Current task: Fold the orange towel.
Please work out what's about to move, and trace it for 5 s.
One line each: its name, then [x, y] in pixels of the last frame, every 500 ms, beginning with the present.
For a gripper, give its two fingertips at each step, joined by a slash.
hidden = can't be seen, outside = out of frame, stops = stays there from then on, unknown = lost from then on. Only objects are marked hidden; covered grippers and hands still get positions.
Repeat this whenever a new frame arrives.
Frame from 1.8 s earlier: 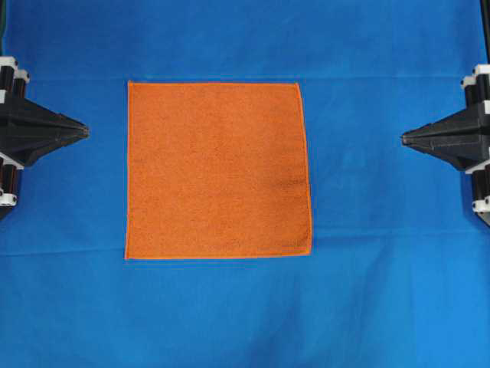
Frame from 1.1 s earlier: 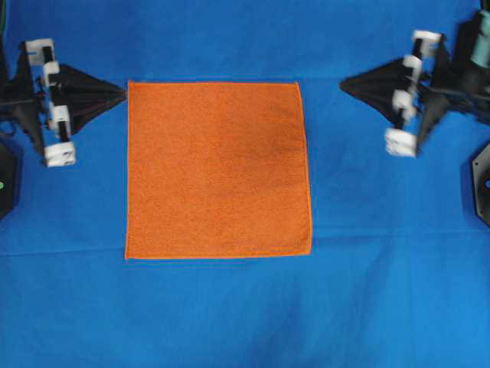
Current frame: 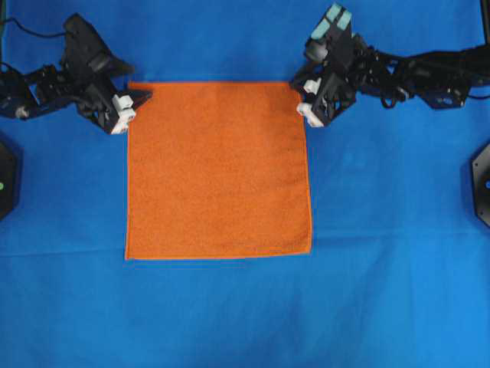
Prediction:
orange towel: [217, 171] [219, 165] [220, 164] [220, 181] [220, 197] [220, 201] stops
robot's left gripper: [135, 72]/[152, 96] [146, 84]/[147, 86] [150, 63]/[152, 66] [136, 113]/[137, 117] [133, 204]/[133, 207] [139, 231]/[139, 234] [142, 216]/[140, 250] [135, 160]/[138, 200] [138, 144]/[144, 183] [141, 144]/[148, 177] [140, 157]/[143, 166]
robot's right gripper: [288, 91]/[300, 72] [291, 87]/[298, 76] [296, 70]/[303, 59] [306, 120]/[311, 106] [307, 201]/[309, 187] [298, 233]/[300, 219] [293, 244]/[298, 211] [295, 194]/[304, 154] [297, 177]/[309, 140] [298, 176]/[311, 141] [300, 177]/[303, 164]

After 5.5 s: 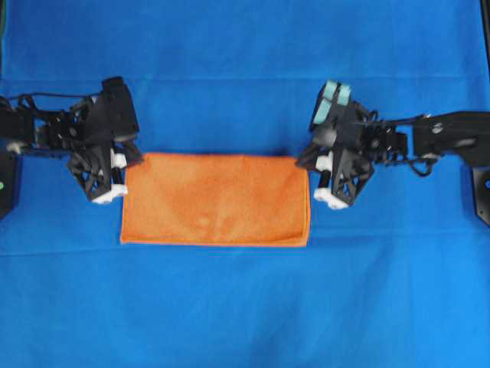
orange towel: [217, 200] [221, 153] [228, 148] [251, 139] [280, 130] [311, 134] [354, 144] [316, 149] [301, 154] [297, 158] [287, 159]
robot's left gripper: [141, 158]/[142, 162] [135, 138]/[136, 143] [140, 145]/[141, 150] [204, 200]/[203, 206] [288, 212]/[288, 218] [326, 216]/[325, 222] [384, 226]/[383, 232] [313, 224]/[313, 229] [277, 233]/[277, 238] [279, 233]/[277, 260] [262, 201]/[260, 232]
robot's right gripper: [294, 171]/[298, 157] [309, 148]/[313, 132] [310, 135]/[314, 119] [298, 62]/[305, 48] [287, 29]/[296, 15] [307, 34]/[316, 21] [340, 45]/[349, 32] [283, 56]/[291, 43] [266, 66]/[273, 53] [263, 74]/[271, 56] [260, 81]/[275, 45]

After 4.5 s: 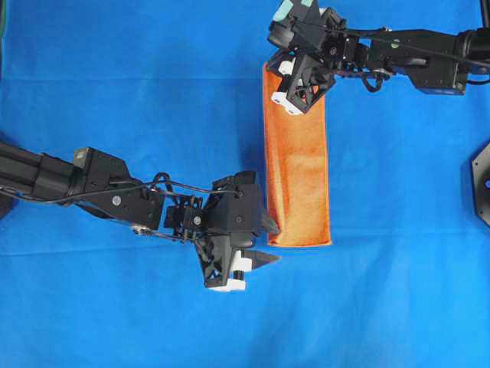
orange towel: [297, 158] [287, 159] [283, 159] [283, 159] [283, 159] [283, 159] [283, 159] [281, 157] [280, 154] [282, 145] [282, 164]
robot's left gripper: [279, 233]/[277, 261] [261, 200]/[259, 230] [209, 145]/[209, 177] [158, 121]/[158, 153] [166, 117]/[167, 149] [226, 55]/[242, 101] [245, 54]/[263, 91] [252, 73]/[255, 80] [253, 78]/[256, 83] [257, 65]/[259, 71] [254, 96]/[255, 102]
robot's right gripper: [262, 74]/[272, 56] [261, 81]/[276, 45] [310, 115]/[322, 75] [353, 144]/[359, 103] [351, 137]/[358, 95] [333, 83]/[353, 45] [309, 90]/[330, 58] [309, 92]/[315, 80] [308, 90]/[314, 79] [313, 69]/[320, 57] [319, 105]/[325, 91]

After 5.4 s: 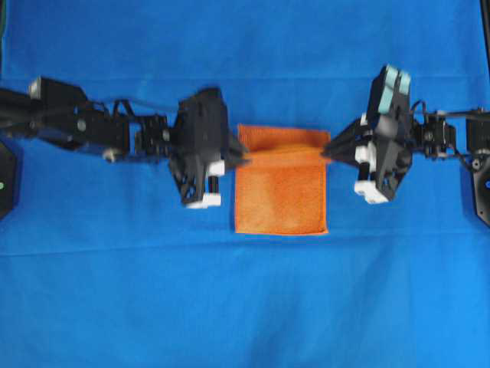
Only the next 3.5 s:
orange towel: [282, 179] [281, 188] stops
robot's left gripper: [250, 156]/[251, 162] [247, 188]/[246, 194] [246, 203]/[246, 209] [249, 189]/[247, 221] [230, 172]/[227, 210] [164, 132]/[162, 175] [95, 128]/[92, 171] [80, 130]/[77, 173]
robot's right gripper: [321, 161]/[324, 146] [322, 190]/[324, 176] [320, 203]/[321, 189] [318, 211]/[323, 184] [324, 208]/[327, 163] [384, 168]/[386, 115] [409, 173]/[411, 124] [408, 177]/[408, 128]

